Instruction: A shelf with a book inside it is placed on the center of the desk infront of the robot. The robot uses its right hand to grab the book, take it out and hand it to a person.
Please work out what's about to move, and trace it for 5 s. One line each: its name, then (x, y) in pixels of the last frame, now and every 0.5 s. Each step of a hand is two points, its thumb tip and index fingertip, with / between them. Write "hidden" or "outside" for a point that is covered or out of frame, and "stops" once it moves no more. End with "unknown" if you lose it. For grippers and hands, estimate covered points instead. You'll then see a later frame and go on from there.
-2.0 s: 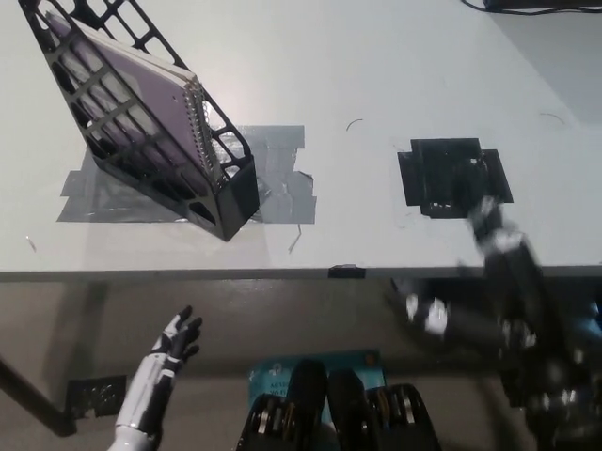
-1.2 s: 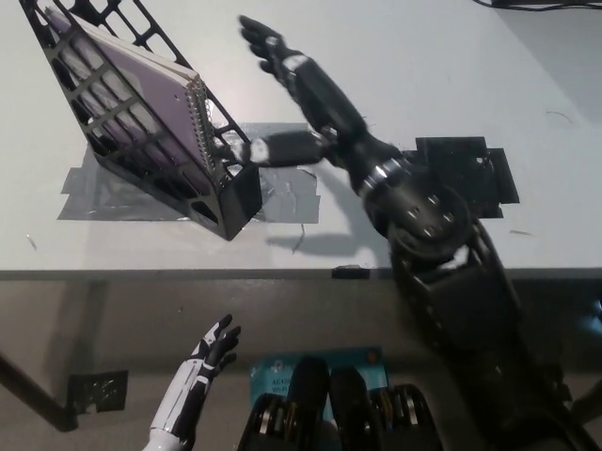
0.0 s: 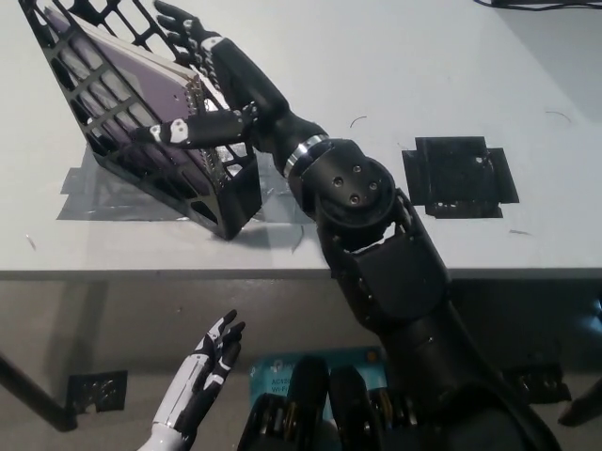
purple spiral notebook: (139, 113) (139, 113) (135, 114) (137, 113) (137, 113) (136, 113) (135, 114) (134, 115) (134, 115) (137, 112) (145, 102)
left robot hand: (238, 344)/(235, 310) (242, 335)/(236, 300) (245, 330)/(235, 295) (245, 327)/(234, 291) (247, 323)/(235, 287) (247, 320)/(237, 284) (247, 316)/(239, 281) (250, 312)/(241, 275) (249, 308)/(243, 273) stops
right robot hand: (129, 135)/(154, 3) (149, 116)/(189, 16) (127, 115)/(168, 13) (116, 100)/(153, 7) (126, 140)/(163, 41) (128, 157)/(164, 58) (119, 157)/(154, 58) (111, 152)/(139, 52) (111, 156)/(141, 64) (122, 154)/(155, 83) (130, 131)/(165, 70)

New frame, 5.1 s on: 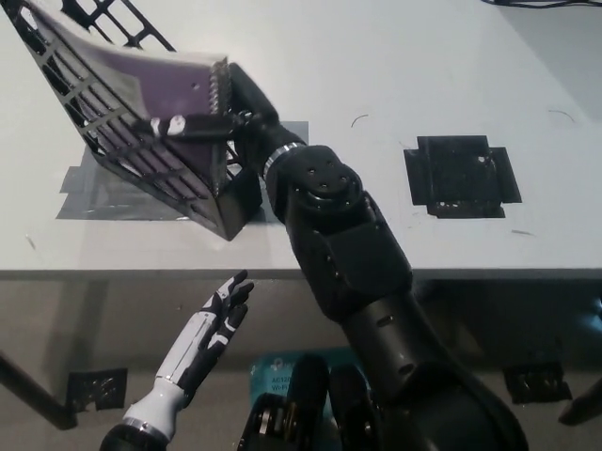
purple spiral notebook: (147, 100) (164, 52) (221, 0) (374, 14) (422, 84) (407, 123) (413, 81) (457, 4) hidden hidden hidden
left robot hand: (245, 305)/(246, 271) (246, 306)/(246, 273) (248, 309)/(246, 275) (245, 310)/(245, 276) (236, 311)/(235, 277) (233, 312)/(230, 279) (234, 312)/(228, 279) (233, 314)/(228, 280) (223, 316)/(227, 285) (219, 319)/(226, 293) (215, 350)/(212, 325)
right robot hand: (132, 127)/(167, 68) (163, 16)/(198, 0) (282, 0)/(306, 0) (444, 9)/(453, 7) (477, 55)/(483, 42) (462, 106)/(470, 85) (465, 92)/(474, 76) (494, 85)/(508, 65) (527, 137)/(573, 71) (473, 336)/(539, 210) (406, 412)/(446, 318)
human hand: outside outside outside outside outside (407, 59)/(391, 64) (416, 31)/(400, 36) outside outside outside outside

